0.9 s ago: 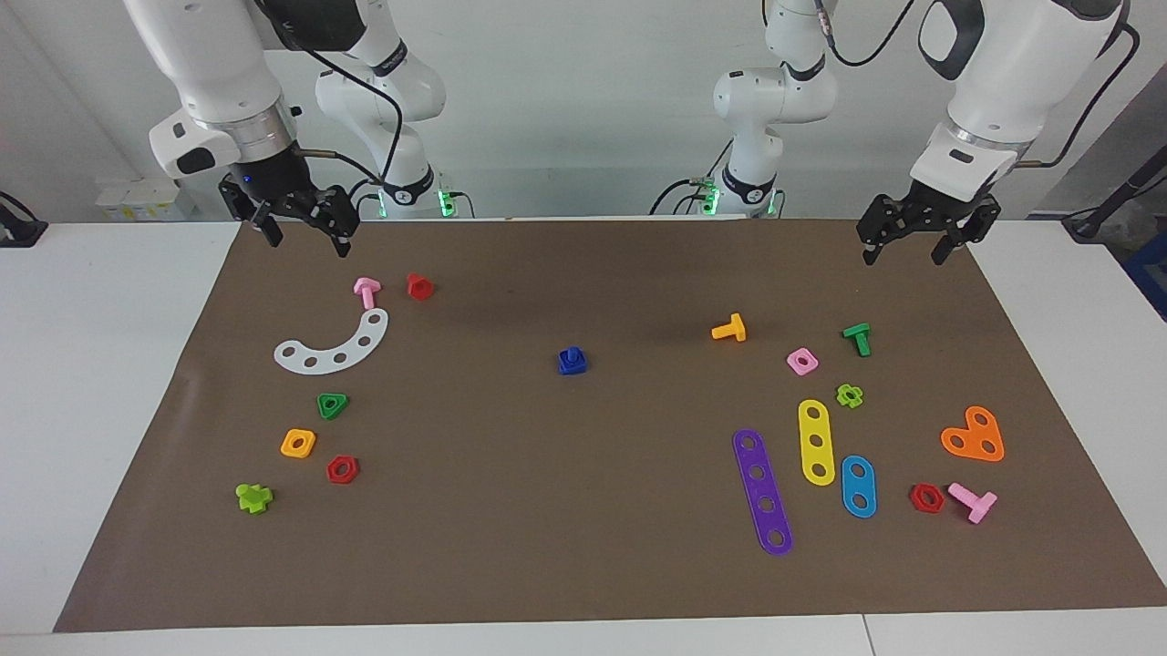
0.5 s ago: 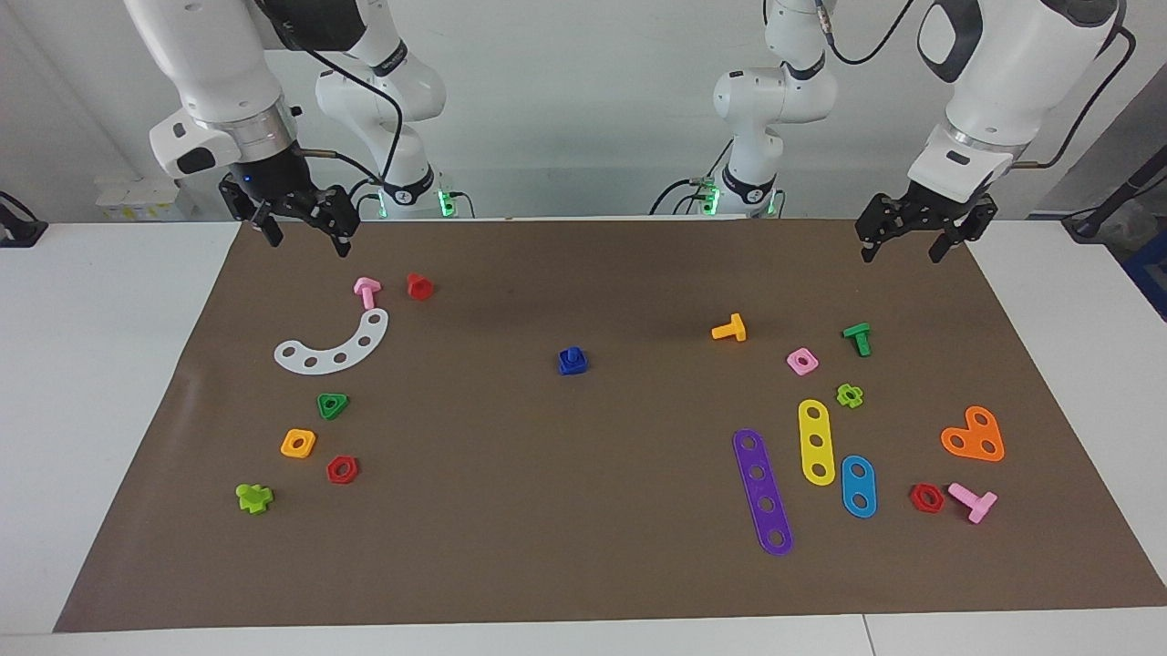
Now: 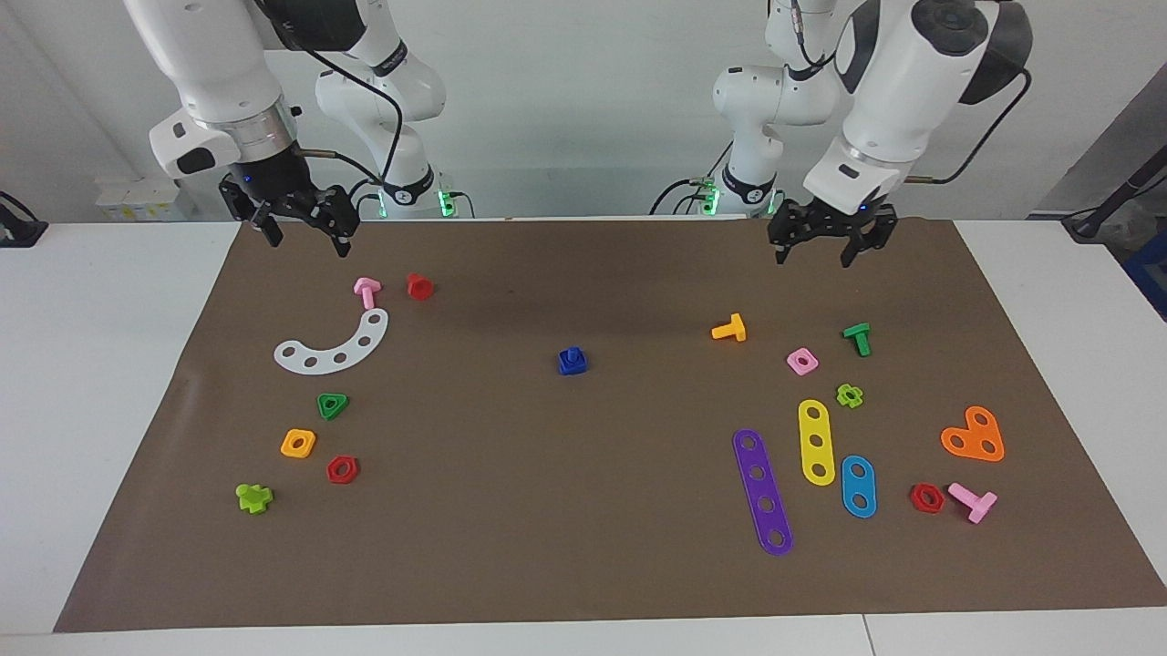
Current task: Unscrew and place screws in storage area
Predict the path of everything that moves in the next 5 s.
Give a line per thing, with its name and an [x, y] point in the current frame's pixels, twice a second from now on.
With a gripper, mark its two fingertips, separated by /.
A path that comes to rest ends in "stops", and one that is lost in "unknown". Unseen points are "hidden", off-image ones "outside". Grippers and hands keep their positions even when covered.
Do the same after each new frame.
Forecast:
blue square nut: [573, 359] [573, 359] [573, 359] [573, 359] [573, 359] [573, 356] [573, 352] [598, 358] [672, 362] [717, 373] [736, 383]
robot's left gripper: [795, 258]/[856, 260] [651, 315]/[705, 312] [573, 355]/[619, 350] [554, 367]/[595, 363] [553, 361]/[587, 358] [558, 361]/[583, 359] [560, 361]/[583, 360] [578, 356]/[602, 352] [673, 361]/[699, 360] [716, 376]/[741, 380] [723, 378]/[746, 383]
robot's right gripper: [279, 241]/[342, 251] [279, 241]/[342, 251] [279, 241]/[342, 251] [279, 241]/[342, 251] [279, 241]/[342, 251] [279, 241]/[342, 251] [278, 241]/[341, 251] [275, 243]/[338, 253] [356, 271]/[418, 276] [510, 314]/[566, 317] [554, 356]/[605, 358]

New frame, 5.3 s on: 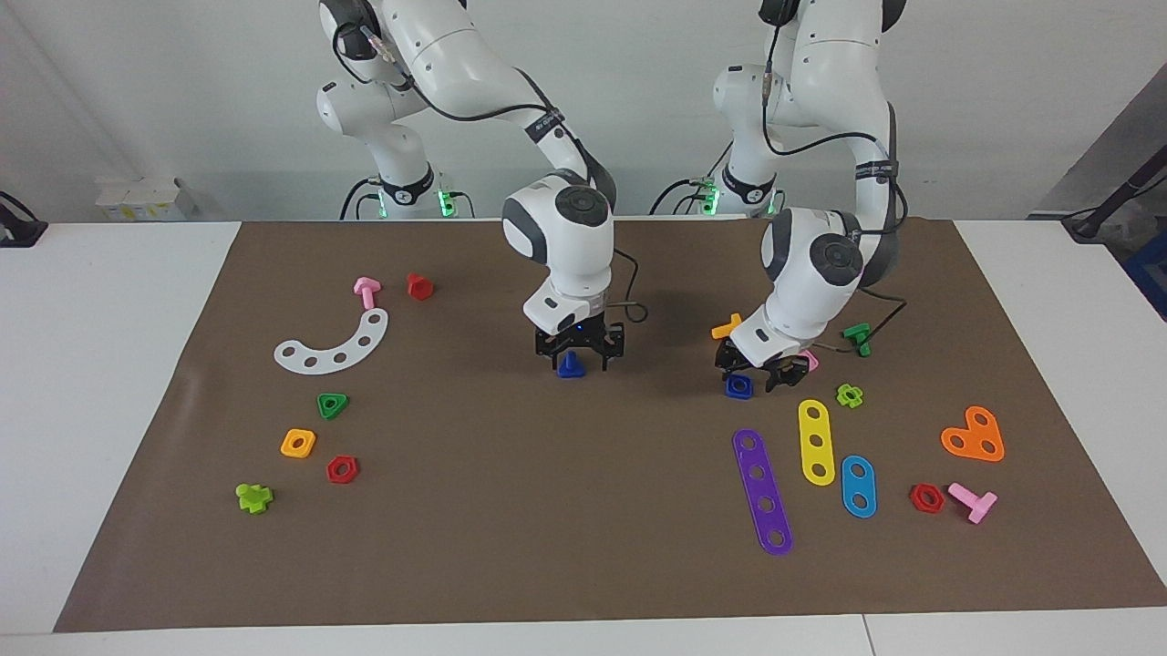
blue triangular-head screw: [573, 366] [572, 366] [541, 378] [481, 399] [414, 414] [393, 413] stops
robot's left gripper: [727, 377]/[764, 386] [748, 370]/[796, 381] [828, 337]/[878, 348] [876, 290]/[929, 295] [890, 252]/[949, 251] [889, 243]/[948, 242] [888, 243]/[947, 242] [878, 245]/[936, 246] stops
robot's right gripper: [557, 367]/[602, 369] [555, 366]/[584, 367] [558, 368]/[568, 368] [457, 404]/[468, 405] [383, 415]/[393, 416] [378, 410]/[393, 411] [354, 401]/[399, 406] [313, 343]/[371, 349] [269, 267]/[334, 276] [263, 244]/[326, 255] [264, 243]/[327, 255]

